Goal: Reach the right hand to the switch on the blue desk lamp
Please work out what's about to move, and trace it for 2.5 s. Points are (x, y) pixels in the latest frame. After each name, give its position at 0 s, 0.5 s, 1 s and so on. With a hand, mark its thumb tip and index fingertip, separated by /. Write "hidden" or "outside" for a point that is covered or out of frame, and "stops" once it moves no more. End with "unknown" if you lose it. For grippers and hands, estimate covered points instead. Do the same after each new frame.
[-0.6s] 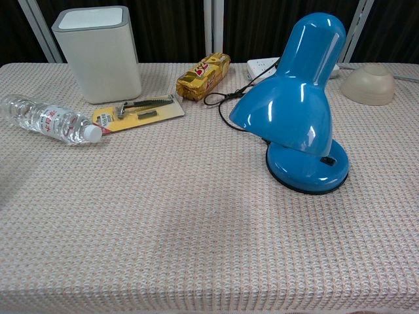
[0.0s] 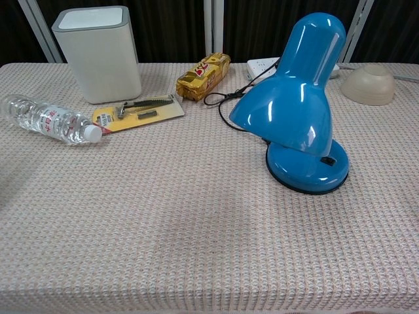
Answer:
black and grey robot hand: outside outside (406, 166)/(359, 136) (375, 178)/(330, 156) (372, 183)/(327, 159) (380, 178)/(336, 152)

